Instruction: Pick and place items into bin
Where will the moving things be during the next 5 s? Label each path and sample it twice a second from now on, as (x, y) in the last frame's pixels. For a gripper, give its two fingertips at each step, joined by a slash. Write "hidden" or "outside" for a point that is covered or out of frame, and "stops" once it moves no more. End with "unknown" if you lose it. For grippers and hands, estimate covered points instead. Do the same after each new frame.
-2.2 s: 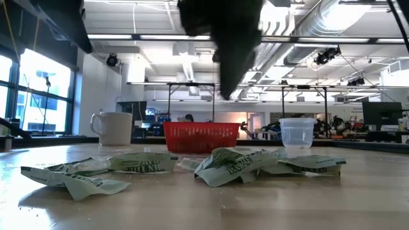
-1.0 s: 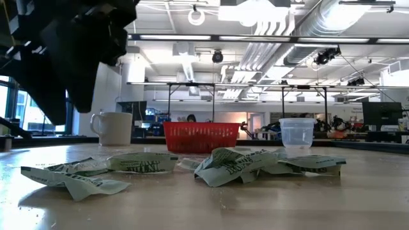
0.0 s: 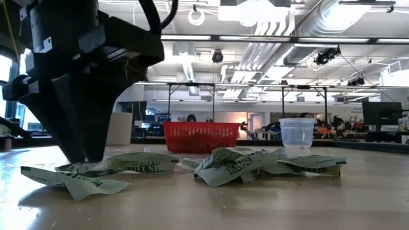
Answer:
crumpled green paper wrapper: (88, 169) (91, 170) (88, 172) (85, 171) (127, 132) (187, 88) (190, 125) (190, 127) (190, 127) (189, 127) (186, 129)
robot's left gripper: (78, 163)/(95, 161) (94, 160)/(105, 157) (75, 181)/(105, 174) (68, 185)/(81, 185) (97, 170)/(97, 170) (190, 86)/(190, 86) (187, 109)/(190, 109) (165, 81)/(169, 78) (111, 76)/(112, 69) (97, 51)/(101, 43) (92, 58)/(96, 51)
robot's right gripper: outside outside outside outside outside outside outside (313, 88)/(323, 87) (229, 79)/(235, 83) (196, 103)/(196, 103) (183, 123)/(183, 123)

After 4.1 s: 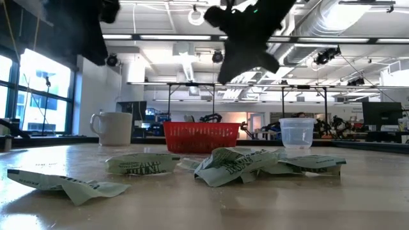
printed green paper wrapper: (142, 164) (142, 164) (142, 164) (142, 164) (142, 164) (142, 164) (142, 164) (160, 126) (192, 82) (198, 107) (197, 127)
small green paper wrapper: (284, 160) (284, 160) (284, 160) (284, 160) (284, 160) (284, 160) (284, 160) (288, 160) (294, 162) stops
pale green paper wrapper: (198, 164) (198, 164) (198, 164) (198, 164) (198, 164) (198, 164) (198, 164) (212, 161) (234, 157) stops
robot's left gripper: (105, 68)/(108, 60) (96, 53)/(100, 45) (92, 58)/(96, 51) (94, 57)/(98, 49) (106, 91)/(111, 73) (112, 116)/(123, 101) (131, 159)/(144, 162) (149, 165)/(149, 165) (194, 66)/(194, 65) (192, 116)/(194, 115) (163, 62)/(159, 45)
robot's right gripper: (220, 82)/(221, 82) (192, 110)/(193, 110) (181, 124)/(181, 124) (172, 91)/(172, 91) (279, 69)/(276, 67) (373, 59)/(357, 60) (398, 58)/(376, 59) (367, 66)/(360, 65) (358, 67)/(358, 66) (339, 68)/(339, 69) (358, 96)/(326, 93)

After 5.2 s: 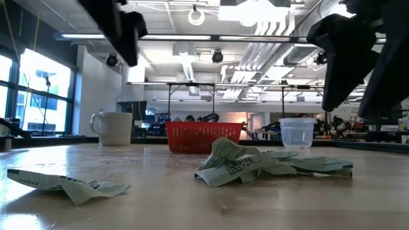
creased green paper wrapper: (69, 186) (88, 179) (108, 173) (167, 117) (196, 110) (192, 132) stops
flat green paper wrapper: (318, 166) (318, 166) (318, 166) (318, 166) (318, 166) (318, 166) (318, 166) (319, 163) (285, 131) (228, 100) (213, 123)
robot's left gripper: (134, 66)/(117, 42) (84, 141)/outside (93, 181)/(52, 188) (162, 92)/(161, 92) (194, 110)/(194, 110) (170, 104)/(170, 98) (91, 107)/(74, 99) (74, 111)/(61, 104) (72, 111)/(62, 104) (61, 102)/(48, 92) (81, 101)/(69, 90)
robot's right gripper: (358, 114)/(324, 107) outside/(389, 110) (353, 100)/(332, 92) (302, 51)/(307, 48) (304, 51)/(311, 52) (338, 88)/(319, 88) (338, 152)/(313, 139) (311, 186)/(306, 179) (283, 102)/(283, 102) (205, 92)/(206, 93) (249, 90)/(251, 93)

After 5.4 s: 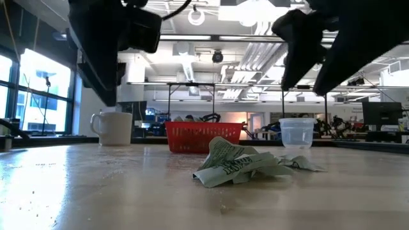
pale green paper wrapper: (234, 157) (234, 157) (234, 157) (234, 157) (234, 157) (234, 157) (234, 157) (234, 157) (234, 157) (216, 143) (199, 130)
robot's left gripper: (112, 106)/(110, 89) (25, 86)/(13, 58) outside outside/(0, 47) (5, 77)/(1, 50) (111, 105)/(114, 90) (195, 125)/(185, 119) (226, 152)/(208, 162) (210, 165)/(206, 166) (207, 75)/(207, 75) (169, 109)/(170, 105)
robot's right gripper: (312, 94)/(284, 90) (304, 139)/(261, 127) (323, 170)/(275, 163) (307, 174)/(302, 173) (225, 111)/(225, 111) (209, 103)/(214, 105) (299, 84)/(285, 80) (332, 58)/(321, 60) (338, 64)/(330, 65) (334, 75)/(328, 72) (313, 91)/(300, 95)

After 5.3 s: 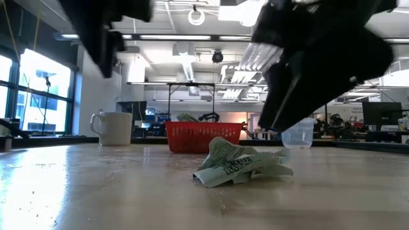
large green paper wrapper: (235, 169) (235, 169) (232, 162) (256, 160) (256, 160) (258, 160) stops
folded green paper wrapper: (224, 153) (224, 153) (233, 148) (243, 155) (243, 155) (247, 156) (251, 157) (251, 157) (236, 146) (211, 129) (196, 119)
narrow green paper wrapper: (270, 170) (270, 170) (261, 163) (272, 159) (272, 159) (275, 159) (279, 160) stops
robot's left gripper: (114, 79)/(104, 66) (65, 90)/(56, 76) (73, 89)/(65, 77) (95, 77)/(91, 60) (174, 117)/(183, 104) (224, 154)/(239, 153) (212, 121)/(212, 121) (245, 122)/(252, 118) (254, 157)/(256, 160) (239, 37)/(239, 36) (199, 120)/(200, 121)
robot's right gripper: (276, 125)/(261, 122) (261, 139)/(259, 141) (258, 164)/(259, 162) (216, 83)/(216, 83) (222, 83)/(228, 91) (308, 46)/(305, 52) (316, 53)/(315, 60) (329, 53)/(325, 60) (333, 50)/(331, 58) (321, 51)/(322, 56) (316, 48)/(314, 53)

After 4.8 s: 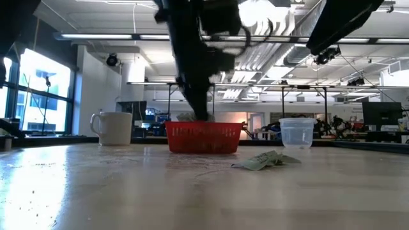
large green paper wrapper: (259, 160) (259, 160) (256, 154) (236, 122) (220, 91) (239, 114) (252, 160) (253, 155) (248, 130) (213, 102) (214, 122)
narrow green paper wrapper: (279, 160) (279, 160) (272, 153) (241, 120) (211, 88) (215, 109) (215, 152) stops
robot's left gripper: (203, 115)/(203, 115) (182, 82)/(183, 86) (68, 64)/(65, 46) (60, 79)/(58, 63) (79, 90)/(79, 64) (86, 89)/(89, 63) (90, 83)/(92, 51) (90, 84)/(91, 53) (100, 88)/(104, 61) (120, 92)/(130, 70) (182, 116)/(183, 101)
robot's right gripper: (309, 48)/(312, 52) (329, 57)/(300, 63) (284, 163)/(259, 150) (256, 166)/(252, 164) (209, 91)/(210, 91) (214, 91)/(215, 93) (280, 114)/(266, 119) (264, 172)/(255, 166) (247, 106)/(247, 106) (210, 93)/(213, 95) (263, 33)/(260, 53)

